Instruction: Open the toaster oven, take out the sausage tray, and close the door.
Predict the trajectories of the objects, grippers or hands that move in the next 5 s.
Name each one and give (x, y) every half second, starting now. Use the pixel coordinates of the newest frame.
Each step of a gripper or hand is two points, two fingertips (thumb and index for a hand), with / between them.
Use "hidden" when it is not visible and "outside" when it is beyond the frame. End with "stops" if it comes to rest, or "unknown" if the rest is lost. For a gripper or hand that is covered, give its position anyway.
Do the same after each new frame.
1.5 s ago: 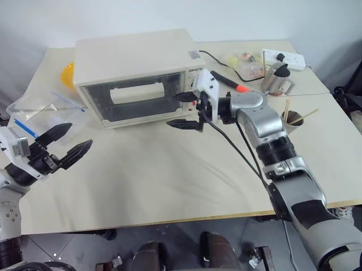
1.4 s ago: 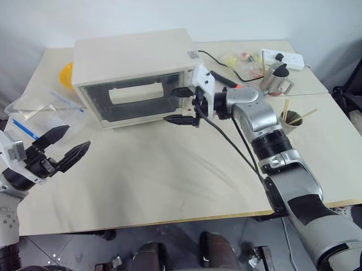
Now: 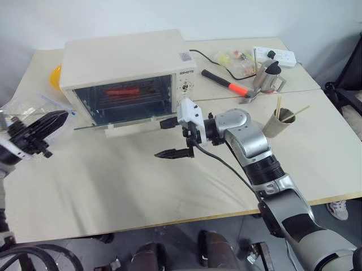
glass toaster oven door with white handle: (131, 122) (136, 127) (141, 133) (144, 142) (139, 143) (139, 143) (138, 143) (138, 144) (136, 144) (132, 144) (132, 143)
metal baking tray: (127, 91) (131, 91) (134, 90) (134, 89) (129, 90) (130, 90) (128, 91) (127, 90) (125, 91) (122, 92) (123, 93)
red sausages: (123, 92) (127, 91) (130, 90) (130, 90) (125, 91) (125, 91) (123, 91) (123, 90) (120, 91) (118, 92) (118, 93)
left gripper: (66, 111)/(68, 113) (96, 116)/(98, 118) (112, 128)/(115, 131) (113, 141)/(116, 143) (99, 133)/(108, 138) (51, 127)/(85, 134) (40, 125)/(74, 130) (50, 122)/(82, 127) (74, 111)/(99, 121) (86, 99)/(106, 113) (89, 96)/(108, 110)
right gripper: (157, 124)/(154, 155) (186, 139)/(185, 166) (200, 136)/(198, 161) (176, 104)/(171, 130) (149, 94)/(149, 113) (143, 89)/(146, 104) (150, 91)/(149, 100) (151, 96)/(151, 99) (150, 97)/(150, 100) (148, 98)/(148, 101) (148, 98)/(148, 102)

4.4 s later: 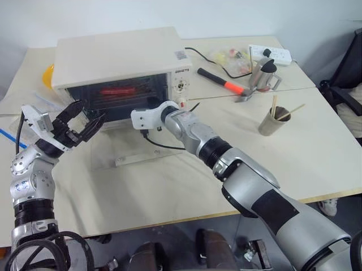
metal baking tray: (122, 91) (123, 92) (123, 96) (122, 95) (122, 99) (123, 107) (125, 114) (126, 122) (127, 129) (126, 138) (126, 146)
red sausages: (118, 91) (118, 92) (118, 96) (116, 95) (116, 99) (117, 108) (119, 115) (120, 122) (122, 129) (122, 138) (122, 146)
left gripper: (85, 100)/(106, 113) (89, 96)/(109, 110) (88, 97)/(108, 110) (88, 95)/(107, 109) (88, 95)/(107, 109) (89, 95)/(107, 109) (88, 111)/(100, 121) (87, 131)/(91, 136) (89, 147)/(87, 150) (94, 148)/(92, 151) (100, 149)/(98, 152)
right gripper: (148, 98)/(148, 100) (148, 99)/(148, 102) (147, 91)/(148, 102) (145, 93)/(147, 98) (146, 99)/(147, 102) (149, 110)/(150, 113) (152, 115)/(153, 118) (156, 120)/(156, 123) (159, 125)/(159, 128) (159, 130)/(159, 133) (158, 135)/(159, 138)
human hand: outside outside outside outside (347, 48)/(342, 35) (348, 86)/(350, 93) outside outside outside outside outside

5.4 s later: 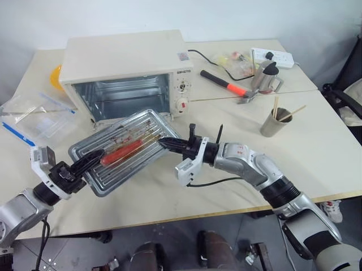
glass toaster oven door with white handle: (135, 142) (138, 141) (143, 140) (143, 140) (138, 142) (133, 139) (125, 114) (121, 99) stops
metal baking tray: (125, 152) (130, 160) (131, 164) (106, 159) (53, 175) (27, 191) (26, 217) (55, 213) (95, 188) (135, 163) (154, 156)
red sausages: (122, 153) (128, 160) (132, 165) (108, 161) (56, 178) (29, 195) (27, 221) (55, 216) (93, 190) (132, 164) (149, 157)
left gripper: (104, 150)/(103, 154) (111, 159)/(110, 163) (114, 167)/(113, 170) (88, 169)/(89, 173) (35, 194)/(38, 197) (9, 215)/(13, 217) (10, 240)/(13, 243) (37, 229)/(39, 231) (77, 194)/(77, 197) (117, 160)/(115, 162) (130, 149)/(127, 151)
right gripper: (158, 139)/(159, 142) (159, 141)/(163, 159) (172, 144)/(177, 173) (203, 151)/(206, 168) (192, 157)/(193, 162) (179, 145)/(179, 147) (168, 113)/(168, 116) (169, 93)/(170, 98) (189, 106)/(192, 120) (210, 119)/(214, 142) (221, 125)/(226, 152)

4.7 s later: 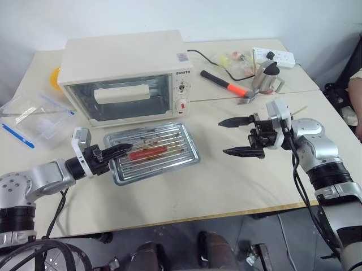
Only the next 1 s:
metal baking tray: (152, 153) (154, 157) (156, 160)
red sausages: (148, 154) (149, 159) (150, 163)
left gripper: (133, 146)/(131, 148) (124, 150)/(121, 152) (110, 153)/(107, 155)
right gripper: (218, 124)/(222, 151) (223, 125)/(227, 151) (226, 123)/(229, 150)

